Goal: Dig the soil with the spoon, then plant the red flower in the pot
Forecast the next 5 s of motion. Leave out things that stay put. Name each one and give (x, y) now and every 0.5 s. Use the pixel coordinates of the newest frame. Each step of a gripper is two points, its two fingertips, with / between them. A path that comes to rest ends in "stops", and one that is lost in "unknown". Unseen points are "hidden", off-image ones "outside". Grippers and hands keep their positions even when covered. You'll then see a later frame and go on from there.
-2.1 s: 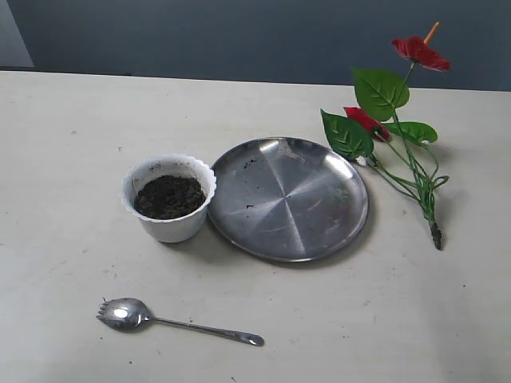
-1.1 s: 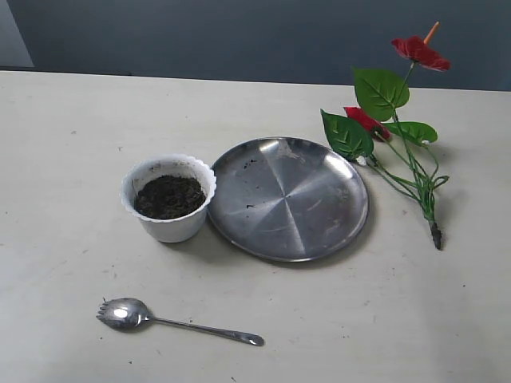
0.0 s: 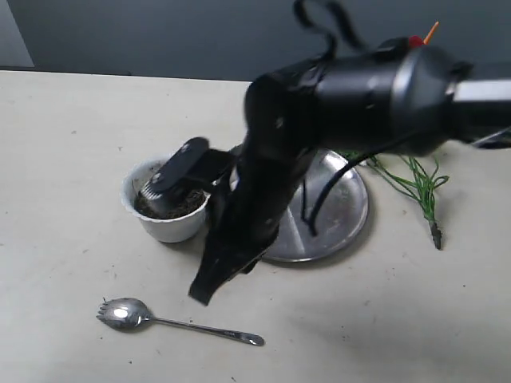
metal spoon: (176, 323) (176, 323) (177, 319) (145, 258) (138, 205) (199, 178) (214, 179) (221, 182) (228, 168) (243, 164) (268, 180)
robot's right gripper: (223, 275)/(233, 260) (151, 330)/(168, 293) (153, 330)/(165, 305) (137, 336)/(139, 333) (161, 167)/(161, 164) (198, 172)/(197, 169) (195, 190)/(195, 187) (207, 189)/(207, 186) (201, 181)/(201, 178) (264, 120)/(265, 118) (281, 183)/(295, 173)

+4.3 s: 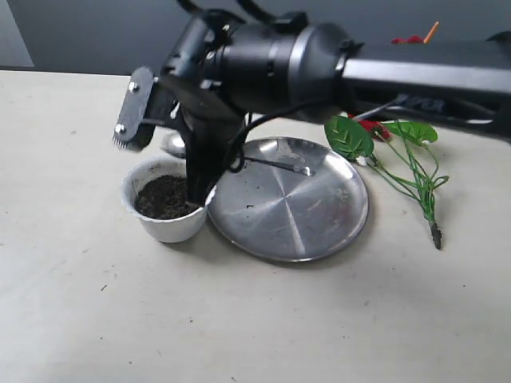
metal spoon: (233, 157) (258, 173) (283, 189) (287, 192) stops
red flower with green leaves: (393, 131) (393, 132) (393, 132) (393, 134) (393, 137) (336, 101) (265, 57) (193, 12) (161, 53) (108, 36) (122, 50)
robot's right gripper: (219, 156)/(220, 153) (289, 168)/(291, 167) (288, 162)/(313, 148) (383, 145)/(413, 132) (385, 148)/(413, 133) (412, 145)/(413, 144) (367, 1)/(368, 1) (200, 10)/(202, 10) (181, 67)/(182, 67) (116, 37)/(117, 37) (120, 53)/(121, 52)

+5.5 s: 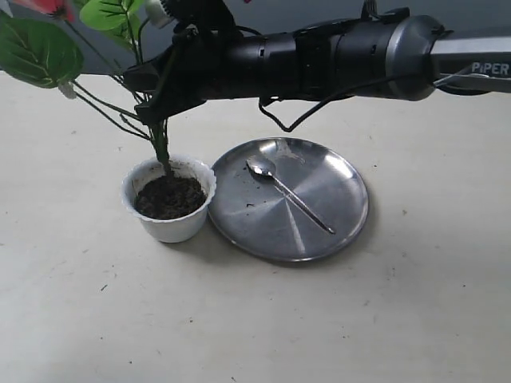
red flower with green leaves: (118, 62) (127, 62) (127, 49) (132, 65) (140, 86) (140, 81) (139, 69) (137, 53) (161, 48) (151, 46) (145, 65)
robot's right gripper: (127, 79)/(128, 78) (127, 82)/(128, 82) (127, 43)/(128, 42) (145, 66)/(146, 65) (150, 110)/(151, 109) (165, 60)/(166, 59) (150, 74)/(152, 73) (145, 57)/(147, 57) (171, 57)/(172, 57) (165, 33)/(167, 33) (144, 91)/(146, 90)

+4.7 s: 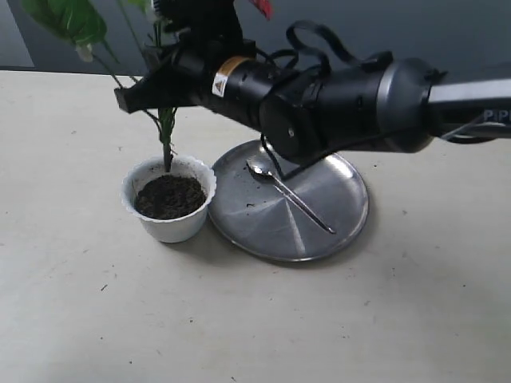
red flower with green leaves: (144, 49) (146, 75) (148, 100) (150, 103) (165, 101) (128, 94) (125, 93) stops
robot's right gripper: (151, 58)/(152, 57) (150, 122)/(151, 122) (158, 133)/(159, 133) (172, 161)/(181, 155) (173, 164)/(190, 152) (182, 168)/(200, 156) (191, 169)/(209, 157) (279, 151)/(279, 151) (402, 93)/(402, 93) (497, 128)/(497, 128) (509, 116)/(509, 116)

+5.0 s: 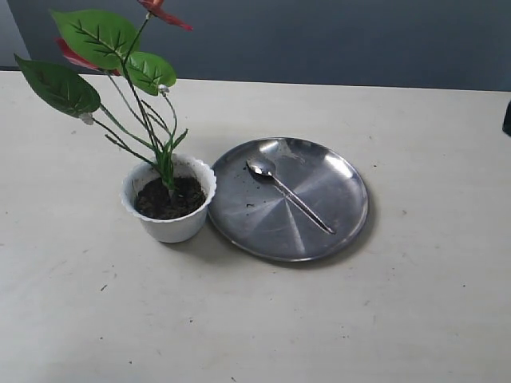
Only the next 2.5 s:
robot's right gripper: (509, 116)/(509, 116) outside outside stops

